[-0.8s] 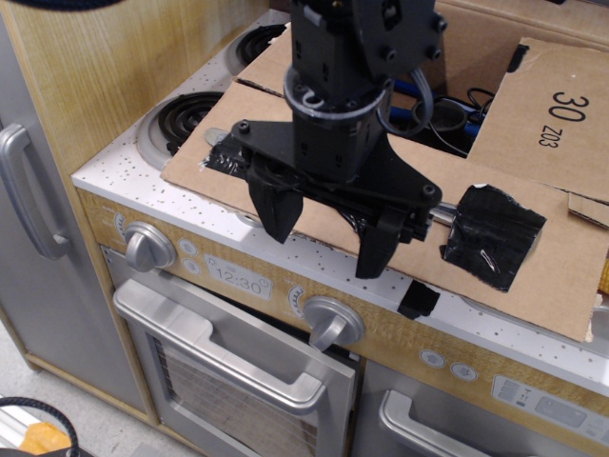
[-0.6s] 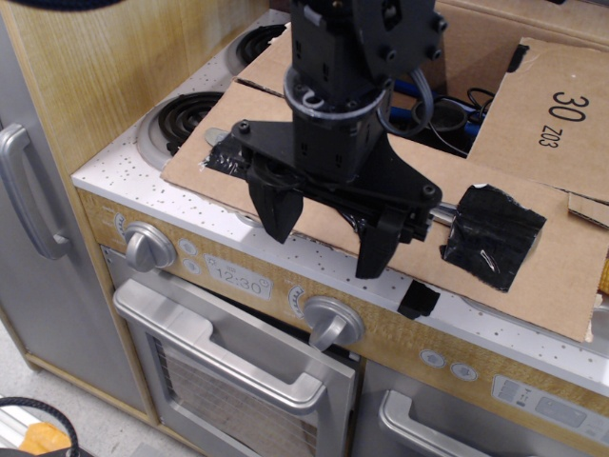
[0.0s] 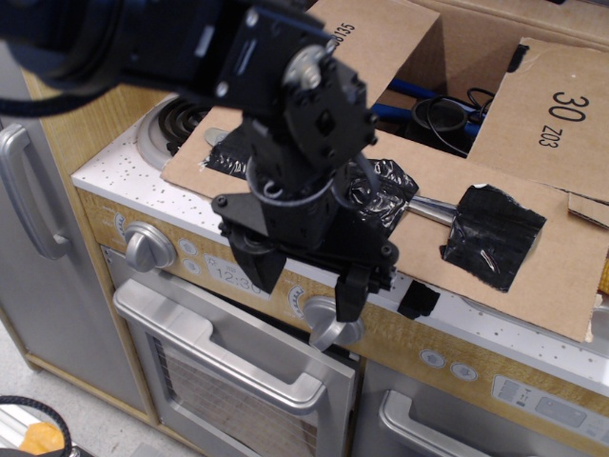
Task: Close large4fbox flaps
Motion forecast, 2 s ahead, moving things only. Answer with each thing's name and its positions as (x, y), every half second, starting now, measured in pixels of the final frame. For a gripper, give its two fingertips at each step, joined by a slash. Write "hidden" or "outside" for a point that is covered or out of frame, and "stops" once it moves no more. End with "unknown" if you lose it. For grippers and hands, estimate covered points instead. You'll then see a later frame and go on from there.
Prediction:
cardboard box flap with black tape: (396, 200) (396, 196) (398, 178) (417, 127) (428, 108)
black robot gripper: (267, 292)/(346, 321) (286, 285)/(357, 313) (292, 253)/(361, 288) (327, 148)/(393, 194) (367, 90)/(420, 134)

